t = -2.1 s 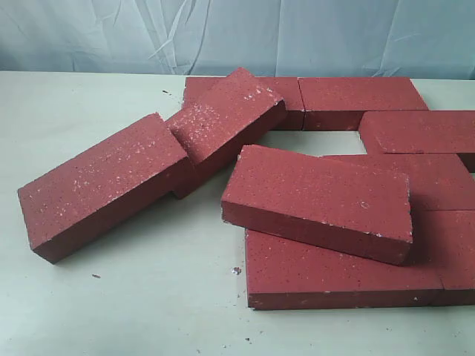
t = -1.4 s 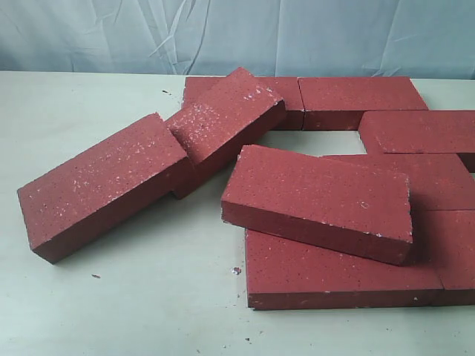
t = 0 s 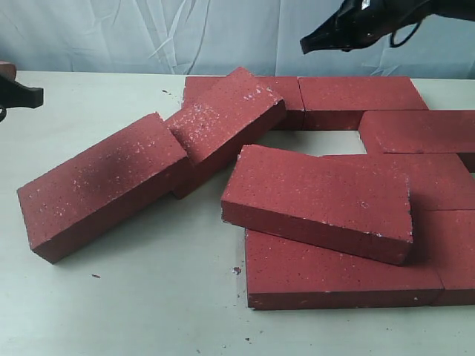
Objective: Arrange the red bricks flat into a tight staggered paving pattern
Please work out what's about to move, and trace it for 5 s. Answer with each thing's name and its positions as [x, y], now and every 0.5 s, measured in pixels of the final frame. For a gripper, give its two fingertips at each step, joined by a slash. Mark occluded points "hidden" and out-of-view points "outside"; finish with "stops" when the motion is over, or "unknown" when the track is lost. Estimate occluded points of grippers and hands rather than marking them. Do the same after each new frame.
red brick: [105, 187] [87, 190] [69, 193] [52, 195] [47, 196] [42, 195] [34, 195] [27, 194] stops
red brick: [217, 131] [199, 140] [180, 150] [158, 164] [146, 172] [139, 174] [123, 179] [108, 183] stops
robot's left gripper: [15, 72]/[15, 72] [24, 68]/[24, 68] [25, 64]/[26, 64] [25, 64]/[26, 64] [26, 63]/[26, 63] [27, 59]/[27, 59] [29, 56]/[29, 57] [95, 90]/[95, 90] [136, 137]/[136, 137] [131, 159]/[131, 160] [113, 171]/[114, 171]
robot's right gripper: [334, 42]/[334, 42] [290, 84]/[290, 84] [257, 98]/[257, 98] [218, 123]/[218, 123] [213, 124]/[213, 124] [229, 139]/[229, 139] [185, 147]/[185, 147] [266, 90]/[266, 90] [395, 106]/[395, 106] [425, 110]/[425, 110] outside

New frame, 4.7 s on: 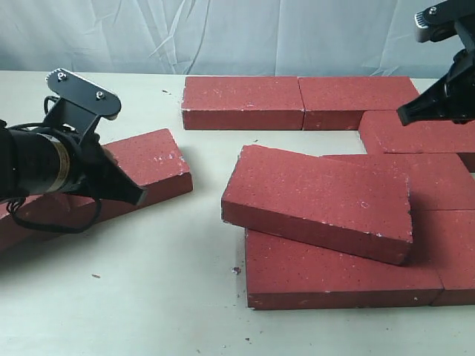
red brick: [27, 194] [27, 194] [27, 194] [27, 194] [27, 194] [27, 194] [27, 194] [27, 194] [19, 192] [14, 191] [14, 191]
red brick: [108, 183] [108, 183] [108, 183] [108, 183] [108, 183] [108, 183] [108, 183] [108, 183] [88, 185] [79, 185] [79, 185]
red brick: [318, 203] [318, 203] [318, 203] [318, 203] [317, 203] [313, 198] [303, 168] [275, 127] [242, 128] [232, 142] [234, 150]
robot's left gripper: [115, 165]/[116, 165] [112, 172]/[112, 172] [134, 151]/[135, 151] [158, 168]/[159, 169] [188, 178]/[188, 178] [220, 185]/[221, 185] [216, 173]/[216, 173] [206, 134]/[206, 134] [168, 131]/[168, 131] [160, 134]/[161, 134] [159, 128]/[159, 128]
robot's right gripper: [437, 113]/[437, 113] outside outside [430, 205]/[430, 205] [414, 221]/[414, 221] [400, 211]/[401, 211] [382, 162]/[382, 162] [347, 119]/[347, 119] [305, 123]/[305, 123] [313, 138]/[313, 138] [297, 143]/[297, 143]

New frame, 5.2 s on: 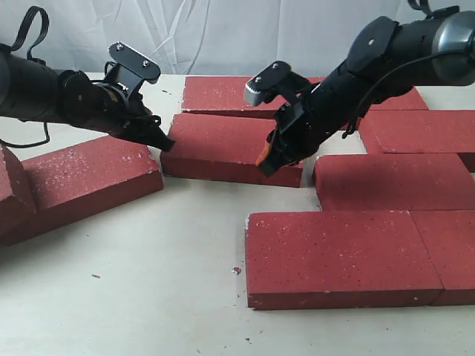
red brick: [234, 150] [235, 147] [236, 144] [244, 144] [262, 144] [270, 144] [278, 144] [293, 143] [303, 143] [310, 143] [310, 143]
robot's left gripper: [154, 125]/[155, 125] [162, 133]/[162, 133] [161, 136]/[162, 137] [175, 142]/[176, 142] [193, 141]/[193, 141] [197, 143]/[198, 143] [209, 154]/[209, 154] [232, 151]/[232, 151] [245, 152]/[246, 152] [201, 134]/[201, 134] [108, 78]/[108, 78]
robot's right gripper: [260, 165]/[260, 165] [253, 189]/[253, 189] [268, 171]/[268, 171] [276, 171]/[276, 171] [279, 172]/[279, 172] [287, 156]/[287, 156] [341, 140]/[341, 140] [360, 135]/[360, 135] [360, 135]/[360, 135] [358, 132]/[358, 132] [341, 132]/[341, 132]

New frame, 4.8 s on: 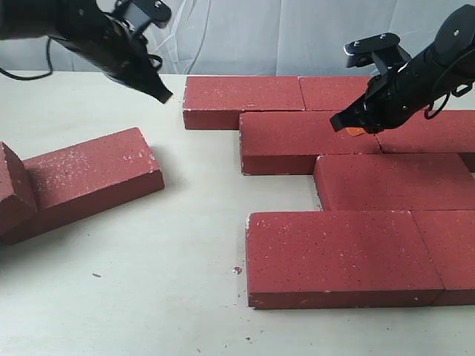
red brick: [14, 191] [14, 191] [14, 191] [16, 186] [22, 188] [28, 191] [33, 193] [33, 191] [24, 182] stops
red brick: [79, 185] [79, 185] [79, 186] [92, 189] [106, 190] [120, 191] [131, 192] [135, 192] stops
robot's left gripper: [152, 79]/[152, 79] [86, 114]/[86, 114] [91, 137]/[92, 137] [144, 136]/[145, 136] [90, 104]/[91, 104] [110, 163]/[110, 164] [148, 154]/[148, 155] [88, 206]/[89, 206] outside outside outside
robot's right gripper: [350, 131]/[350, 131] [328, 135]/[328, 135] [326, 134]/[326, 134] [326, 132]/[326, 132] [324, 131]/[324, 131] stops

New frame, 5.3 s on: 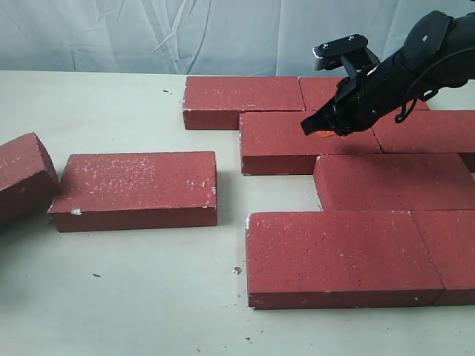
red brick: [25, 178] [30, 171] [32, 173] stops
red brick: [137, 191] [137, 190] [137, 189] [137, 189] [137, 189] [140, 191] [144, 194] [146, 195] [145, 194] [148, 194] [159, 196]
robot's left gripper: outside outside [29, 160]/[30, 160] [57, 157]/[58, 157] [67, 155]/[67, 156] [87, 160]/[87, 160] [86, 149]/[86, 149] [83, 154]/[83, 154] [85, 165]/[86, 165] [82, 173]/[83, 173] [96, 178]/[96, 178]
robot's right gripper: [321, 130]/[321, 130] [321, 129]/[321, 129] [308, 132]/[308, 132] [269, 145]/[269, 145] [265, 153]/[265, 153] [252, 162]/[252, 162] [251, 163]/[251, 163] [241, 196]/[241, 196] [227, 200]/[227, 200] [233, 192]/[233, 192] [256, 188]/[256, 188]

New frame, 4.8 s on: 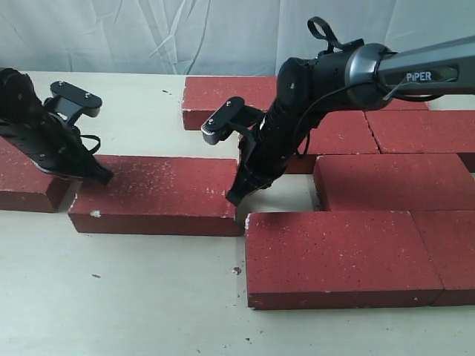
red brick: [156, 196] [165, 197] [165, 197] [165, 197] [168, 196] [180, 195] [184, 195] [184, 194] [184, 194] [187, 194] [201, 192]
robot's left gripper: [87, 175]/[87, 175] [95, 177]/[95, 178] [78, 165]/[78, 165] [89, 177]/[90, 177] [97, 177]/[97, 177] [108, 172]/[108, 172] [113, 167]/[113, 167] [100, 172]/[101, 172] [104, 182]/[105, 182] [120, 180]/[120, 180] [138, 177]/[138, 177]
robot's right gripper: [242, 192]/[242, 192] [260, 184]/[260, 184] [216, 209]/[216, 209] [214, 237]/[214, 237] [226, 231]/[226, 231] [241, 194]/[241, 194] [285, 167]/[285, 167] [327, 132]/[327, 132] [333, 130]/[333, 130] stops

